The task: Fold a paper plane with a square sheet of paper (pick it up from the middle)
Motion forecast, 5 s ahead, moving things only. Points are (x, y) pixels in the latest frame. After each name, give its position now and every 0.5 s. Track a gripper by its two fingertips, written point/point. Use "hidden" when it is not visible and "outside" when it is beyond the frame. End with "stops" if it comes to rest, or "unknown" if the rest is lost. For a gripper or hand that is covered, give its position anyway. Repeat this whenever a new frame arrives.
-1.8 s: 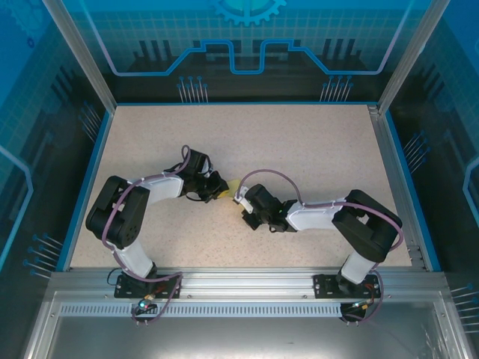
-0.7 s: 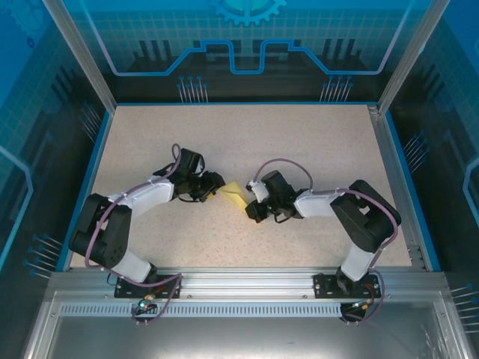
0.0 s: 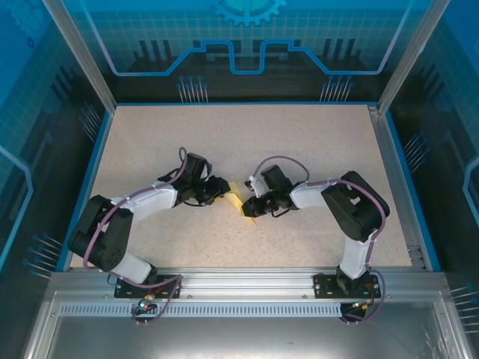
robot's left gripper: (223, 195)/(229, 191) (235, 199)/(240, 195) (239, 198)/(245, 194) (237, 201)/(243, 196) stops

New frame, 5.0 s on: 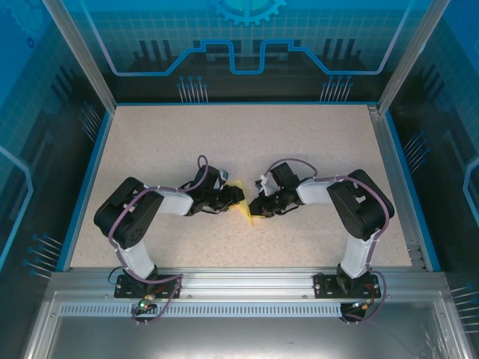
robot's right gripper: (248, 214)/(250, 215) (249, 217)/(249, 217) (248, 218)/(250, 219) (250, 221)/(250, 221) (250, 223)/(251, 224) (251, 222)/(255, 222) (243, 213)/(244, 214) (243, 220)/(244, 220) (245, 224)/(246, 224) (249, 229)/(250, 229) (253, 232)/(254, 232)

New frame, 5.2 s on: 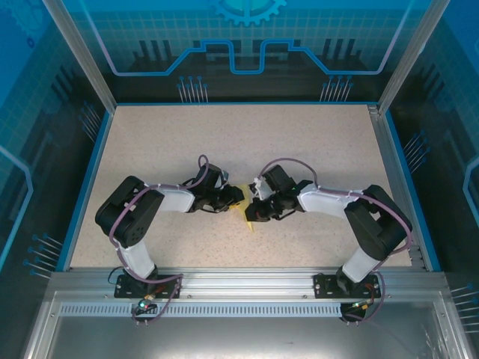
robot's left gripper: (238, 203)/(244, 200) (238, 203)/(243, 200) (238, 203)/(245, 199) (240, 195)/(247, 191) (241, 199)/(249, 195) (240, 197)/(248, 193) (228, 188)/(236, 183) (225, 175)/(233, 171) (242, 192)/(250, 189) (245, 194)/(253, 191) (242, 198)/(245, 196)

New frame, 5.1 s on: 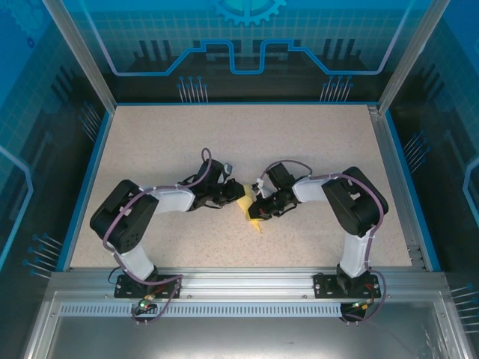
robot's left gripper: (242, 195)/(244, 194) (243, 199)/(243, 199) (237, 195)/(237, 194) (229, 187)/(230, 186) (229, 174)/(231, 173) (241, 196)/(242, 195) stops
robot's right gripper: (249, 219)/(249, 219) (249, 219)/(249, 219) (249, 219)/(249, 219) (249, 219)/(249, 219) (249, 219)/(249, 219) (249, 219)/(249, 219) (245, 212)/(245, 212) (247, 219)/(247, 219) (250, 223)/(250, 223) (252, 226)/(253, 226) (255, 230)/(256, 230)

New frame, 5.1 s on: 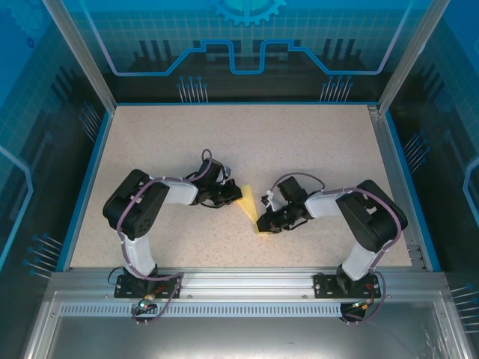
yellow paper plane: (246, 203) (246, 203) (246, 203) (246, 203) (245, 203) (246, 203) (246, 203) (245, 203) (245, 202) (247, 195) (249, 189)
robot's left gripper: (241, 198)/(241, 197) (235, 196)/(243, 192) (228, 195)/(244, 188) (230, 200)/(246, 195) (224, 204)/(235, 201) (222, 204)/(234, 200) (230, 198)/(245, 193) (224, 207)/(230, 205) (225, 207)/(230, 205) (224, 207)/(230, 205) (221, 204)/(229, 201)
robot's right gripper: (256, 231)/(257, 231) (266, 214)/(270, 215) (266, 206)/(273, 207) (262, 202)/(269, 204) (256, 205)/(264, 206) (253, 203)/(262, 204) (255, 202)/(263, 203) (248, 202)/(257, 202) (244, 207)/(252, 207) (244, 213)/(251, 212) (247, 209)/(247, 209)

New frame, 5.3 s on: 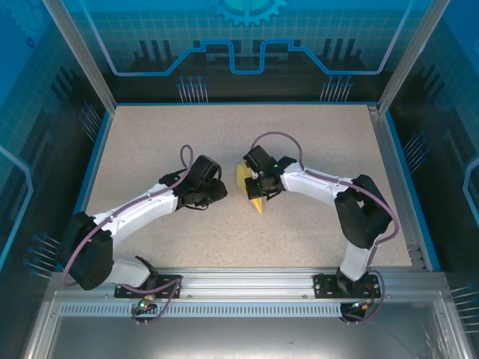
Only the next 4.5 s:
robot's left gripper: (213, 196)/(222, 192) (207, 199)/(216, 195) (206, 199)/(214, 194) (205, 199)/(213, 194) (202, 198)/(211, 193) (175, 191)/(197, 180) (138, 175)/(164, 167) (153, 173)/(178, 171) stops
robot's right gripper: (254, 191)/(254, 191) (255, 190)/(256, 190) (254, 193)/(258, 192) (253, 193)/(258, 192) (249, 192)/(259, 191) (277, 163)/(296, 163) (329, 174)/(349, 175) (308, 176)/(330, 172) (307, 169)/(332, 165) (307, 169)/(332, 165)

